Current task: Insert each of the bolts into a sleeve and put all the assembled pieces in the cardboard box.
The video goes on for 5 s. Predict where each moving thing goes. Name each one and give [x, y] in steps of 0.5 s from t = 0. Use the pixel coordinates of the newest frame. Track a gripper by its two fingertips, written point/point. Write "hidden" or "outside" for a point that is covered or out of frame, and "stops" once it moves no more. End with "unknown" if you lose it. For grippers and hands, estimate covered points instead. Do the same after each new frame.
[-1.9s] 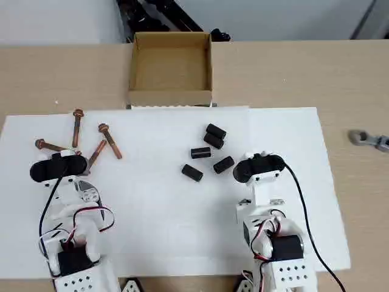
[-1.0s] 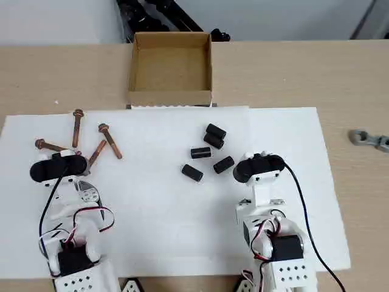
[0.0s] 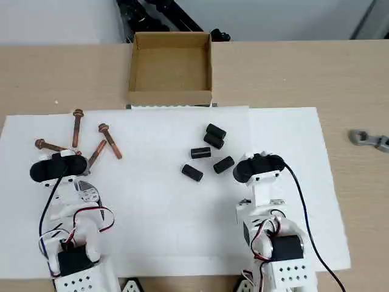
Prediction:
left gripper: [71, 173]/[76, 172] [71, 173]/[76, 172] [72, 173]/[77, 171] [74, 171]/[79, 169] [72, 166]/[78, 165] [71, 162]/[77, 161] [58, 140]/[70, 139] [65, 134]/[79, 132] [68, 128]/[81, 126] [71, 128]/[82, 127] [73, 128]/[80, 127]
right gripper: [250, 180]/[255, 179] [250, 180]/[255, 179] [249, 180]/[255, 179] [247, 179]/[252, 178] [246, 176]/[252, 175] [245, 173]/[252, 172] [230, 154]/[238, 152] [218, 149]/[227, 146] stops

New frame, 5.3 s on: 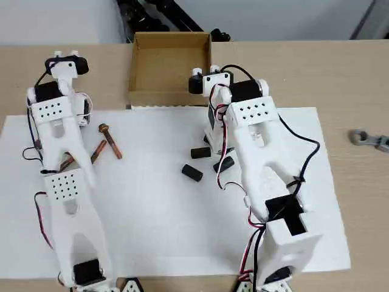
rusty bolt: hidden hidden hidden [43, 161] [43, 161] [43, 161] [43, 161] [43, 161] [41, 158] [39, 139] [68, 98]
black sleeve: [192, 173] [192, 173] [192, 173] [192, 173] [192, 173] [192, 173] [192, 174] [192, 176] hidden hidden [207, 153]
left gripper: [74, 128]/[80, 128] [62, 128]/[69, 128] [45, 130]/[53, 129] [39, 154]/[48, 153] [39, 160]/[48, 158] [39, 160]/[49, 158] [39, 160]/[49, 158] [38, 160]/[48, 158] [37, 157]/[47, 155] [34, 139]/[45, 136] [63, 100]/[76, 97]
right gripper: [216, 148]/[226, 145] [200, 159]/[211, 151] [189, 168]/[202, 157] [187, 170]/[201, 158] [182, 172]/[198, 160] [182, 179]/[196, 165] [186, 181]/[195, 169] [188, 181]/[195, 171] [190, 168]/[198, 159] [195, 159]/[206, 151] [198, 159]/[213, 151]

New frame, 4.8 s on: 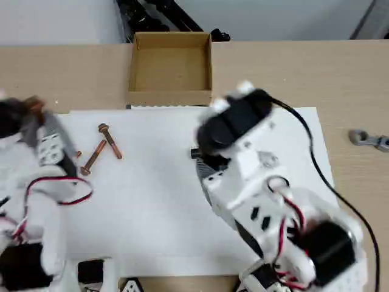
rusty bolt: [37, 113] [104, 91] [151, 97] [183, 107] [201, 113] [200, 113] [199, 114] [205, 114] [202, 122] [199, 131] [196, 139]
black sleeve: [208, 155] [204, 152] [201, 151] [201, 151] hidden hidden hidden hidden hidden hidden [196, 145]
left gripper: [32, 115]/[44, 111] [99, 94]/[112, 92] [145, 99]/[159, 100] [177, 108]/[191, 110] [194, 113]/[209, 116] [194, 113]/[208, 115] [193, 112]/[207, 114] [199, 111]/[212, 114] [192, 120]/[209, 125] [186, 128]/[206, 137] [179, 136]/[204, 148]
right gripper: [199, 160]/[214, 152] [196, 156]/[210, 148] [192, 152]/[207, 143] [192, 152]/[208, 143] [194, 153]/[210, 145] [194, 153]/[209, 145] [194, 154]/[209, 146] [196, 155]/[211, 147] [194, 153]/[209, 145] [192, 151]/[207, 143] [190, 149]/[205, 141]

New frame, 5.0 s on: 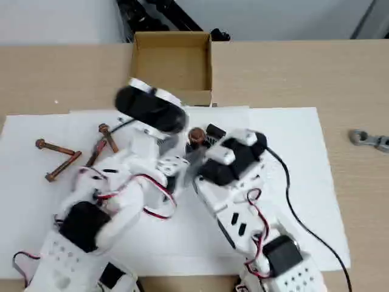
rusty bolt: [196, 139] hidden hidden [198, 60] [196, 69] [193, 74] [191, 78] stops
black sleeve: [196, 145] [190, 106] [188, 71] [198, 62] [196, 71] [193, 74] [191, 77] stops
left gripper: [179, 136]/[204, 148] [124, 142]/[142, 149] [81, 148]/[92, 150] [80, 149]/[89, 150] [77, 148]/[87, 147] [60, 141]/[74, 136] [47, 141]/[61, 131] [35, 152]/[45, 143] [36, 157]/[46, 148] [37, 154]/[47, 144] [39, 144]/[50, 132]
right gripper: [190, 149]/[205, 141] [184, 110]/[197, 104] [182, 76]/[194, 72] [192, 66]/[204, 63] [190, 75]/[205, 72] [196, 79]/[212, 76] [202, 86]/[219, 84] [204, 95]/[222, 92] [204, 96]/[222, 93] [204, 100]/[222, 97] [204, 100]/[222, 97]

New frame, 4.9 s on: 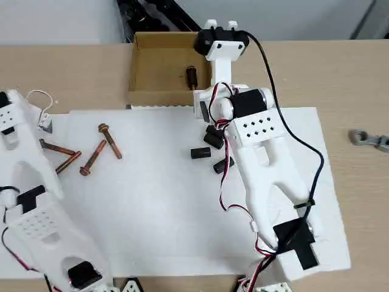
rusty bolt: [55, 148] [55, 148] [56, 147] [55, 147] [45, 144] [29, 141] [14, 137] [11, 139] stops
left gripper: [38, 142]/[49, 131] [43, 149]/[55, 138] [47, 150]/[56, 141] [49, 148]/[54, 141] [40, 146]/[46, 140] [25, 143]/[33, 137] [10, 140]/[20, 135] [7, 143]/[18, 137] stops
right gripper: [204, 100]/[222, 97] [204, 100]/[222, 97] [204, 100]/[222, 97] [205, 104]/[222, 102] [205, 117]/[222, 116] [205, 133]/[222, 133] [204, 150]/[222, 151] [205, 159]/[224, 162] [208, 163]/[226, 167] [214, 165]/[230, 169] [220, 165]/[233, 169]

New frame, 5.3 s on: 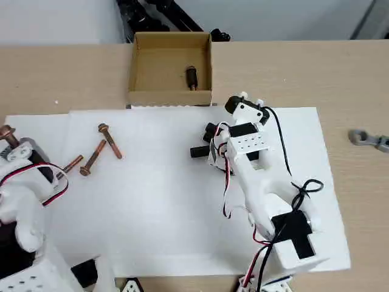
rusty bolt: [12, 140] [9, 135] [41, 111] [88, 75] [155, 77] [195, 87] [199, 90] [202, 94] [205, 97] [205, 102] [204, 106]
black sleeve: [229, 167] hidden [202, 143] [203, 146] [203, 142] [203, 142] [204, 143] [204, 143] [204, 144] hidden hidden
left gripper: [8, 144]/[18, 138] [5, 139]/[16, 134] [36, 114]/[48, 109] [83, 77]/[96, 74] [149, 78]/[164, 79] [189, 87]/[204, 89] [193, 90]/[208, 92] [196, 92]/[211, 95] [199, 95]/[214, 98] [199, 100]/[213, 102] [199, 105]/[213, 107]
right gripper: [222, 165]/[235, 169] [207, 153]/[220, 152] [197, 147]/[211, 141] [196, 151]/[211, 141] [194, 146]/[210, 138] [195, 147]/[210, 139] [195, 148]/[211, 139] stops

